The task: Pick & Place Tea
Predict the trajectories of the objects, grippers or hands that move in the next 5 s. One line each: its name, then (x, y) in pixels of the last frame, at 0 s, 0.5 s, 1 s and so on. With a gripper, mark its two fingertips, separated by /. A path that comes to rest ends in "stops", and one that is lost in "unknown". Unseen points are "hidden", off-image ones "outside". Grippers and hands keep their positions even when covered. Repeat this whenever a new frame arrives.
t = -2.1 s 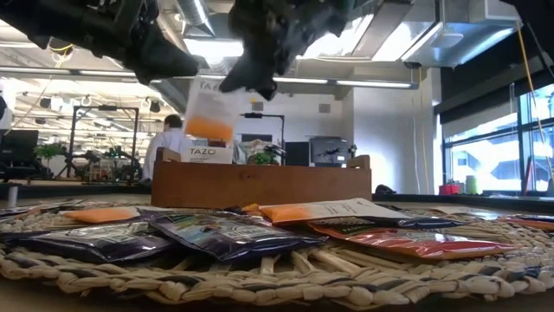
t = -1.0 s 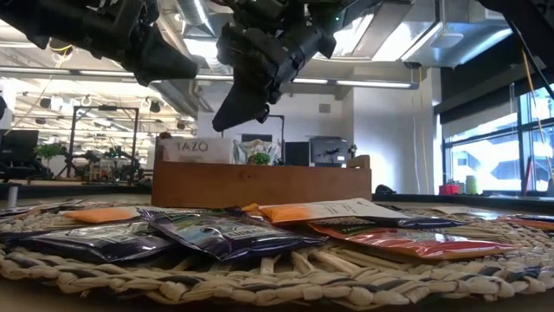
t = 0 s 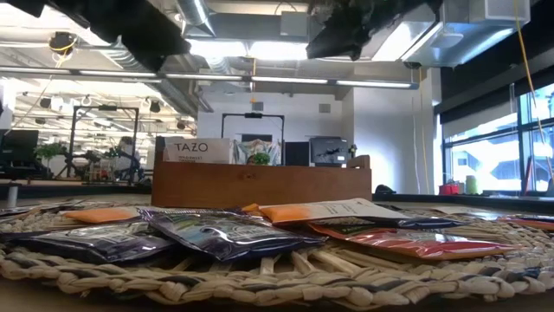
robot's left gripper: (190, 49)/(180, 36) (194, 107)/(183, 98) (204, 142)/(201, 142) (208, 145)/(209, 146) (212, 115)/(214, 113) (259, 95)/(260, 90) (279, 123)/(281, 121) (279, 127)/(281, 124) (280, 126)/(282, 124) (278, 128)/(280, 126) (294, 156)/(297, 154)
robot's right gripper: (307, 53)/(308, 56) (309, 53)/(310, 57) (310, 54)/(311, 58) (311, 56)/(311, 59) (338, 79)/(338, 82) (373, 129)/(375, 132) (392, 169)/(390, 170) (387, 185)/(384, 186) (391, 200)/(385, 200) (364, 201)/(364, 197) (319, 201)/(321, 198)

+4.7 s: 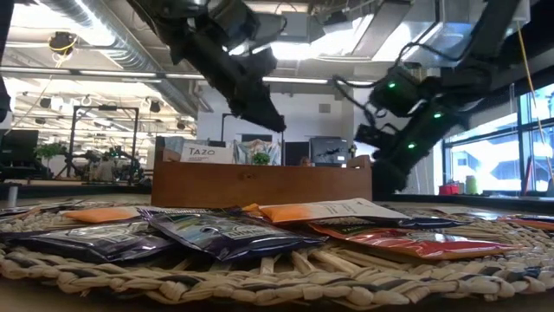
dark purple blackcurrant tea packet: hidden hidden hidden hidden hidden hidden hidden hidden hidden (290, 109) (274, 129)
robot's left gripper: (281, 132)/(284, 130) (295, 168)/(299, 168) (292, 177)/(296, 178) (294, 192)/(298, 193) (291, 199)/(296, 200) (291, 203)/(295, 204) (291, 204)/(295, 205) (284, 175)/(288, 175) (243, 130)/(245, 131) (211, 131)/(213, 132) (207, 132)/(210, 134)
robot's right gripper: (352, 204)/(353, 200) (307, 198)/(309, 195) (322, 174)/(326, 174) (326, 184)/(335, 188) (327, 201)/(336, 205) (322, 197)/(331, 203) (325, 199)/(329, 202) (327, 194)/(328, 194) (326, 129)/(326, 130) (302, 101)/(301, 101) (287, 124)/(286, 124)

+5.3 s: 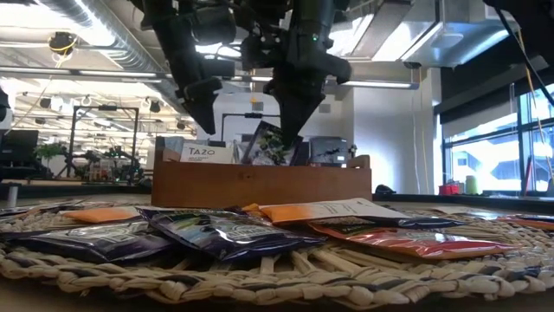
dark purple blackcurrant tea packet: (271, 150) (269, 150) (263, 165) stops
robot's left gripper: (209, 132)/(212, 133) (211, 131)/(213, 132) (212, 131)/(214, 132) (237, 133)/(238, 132) (264, 110)/(266, 106) (263, 110)/(266, 106) (263, 110)/(266, 107) (262, 111)/(266, 107) (262, 111)/(266, 108) (255, 119)/(258, 116) (263, 121)/(266, 119)
robot's right gripper: (288, 142)/(287, 142) (287, 142)/(286, 142) (287, 137)/(284, 136) (332, 96)/(333, 100) (421, 170)/(425, 172) (425, 182)/(429, 183) (417, 181)/(424, 183) (443, 196)/(439, 193) (439, 213)/(433, 207) (378, 217)/(367, 209) (359, 209)/(349, 201)

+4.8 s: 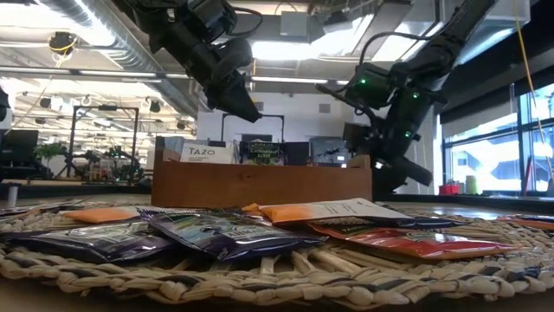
robot's left gripper: (255, 119)/(257, 117) (265, 140)/(268, 137) (272, 143)/(275, 141) (275, 139)/(278, 137) (285, 130)/(287, 127) (286, 129)/(287, 126) (285, 129)/(286, 127) (285, 138)/(286, 136) (296, 172)/(297, 171) (297, 183)/(297, 183) (296, 180)/(296, 180)
robot's right gripper: (364, 209)/(355, 202) (358, 218)/(345, 209) (346, 213)/(330, 202) (328, 192)/(316, 179) (319, 162)/(324, 166) (325, 191)/(336, 192) (334, 214)/(342, 211) (338, 217)/(332, 206) (328, 210)/(320, 199) (319, 201)/(315, 191) (315, 168)/(316, 162)

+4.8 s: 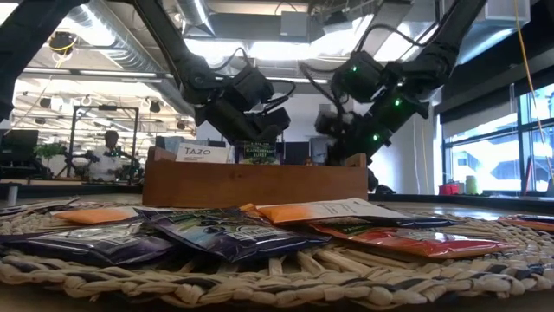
white and orange Tazo tea packet: hidden hidden hidden hidden hidden hidden hidden hidden hidden (314, 155) (319, 120)
robot's left gripper: (296, 181)/(296, 181) (295, 192)/(295, 192) (290, 202)/(290, 202) (289, 203)/(289, 203) (293, 202)/(293, 202) (294, 201)/(294, 201) (295, 201)/(295, 201) (295, 201)/(295, 201) (293, 198)/(293, 198) (285, 137)/(285, 137) (293, 95)/(293, 95)
robot's right gripper: (315, 190)/(314, 182) (331, 167)/(339, 171) (329, 196)/(341, 203) (320, 200)/(333, 209) (320, 200)/(333, 210) (315, 197)/(327, 206) (315, 196)/(325, 205) (320, 200)/(326, 205) (323, 202)/(324, 202) (327, 140)/(327, 140) (326, 109)/(326, 109)

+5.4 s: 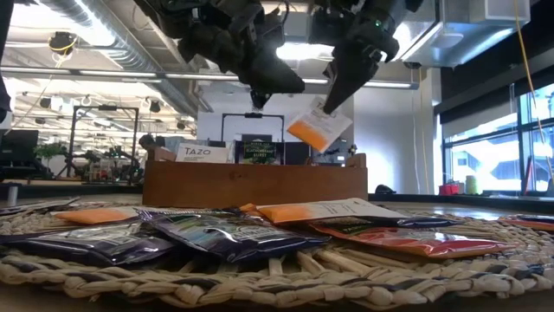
white and orange Tazo tea packet: (319, 125) (310, 121) (303, 121) (298, 122) (274, 103) (240, 85) (215, 104) (204, 124) (201, 141) (200, 158) (199, 172)
robot's left gripper: (302, 87)/(302, 84) (303, 93)/(303, 84) (303, 93)/(303, 89) (302, 93)/(302, 93) (279, 76)/(279, 76) (234, 53)/(234, 53) (209, 79)/(209, 79) (202, 99)/(202, 99) (203, 118)/(203, 118) (202, 123)/(203, 122) (205, 101)/(208, 92)
robot's right gripper: (326, 112)/(326, 112) (316, 106)/(316, 106) (310, 102)/(310, 103) (309, 101)/(308, 102) (330, 69)/(330, 71) (331, 61)/(332, 65) (333, 65)/(334, 70) stops

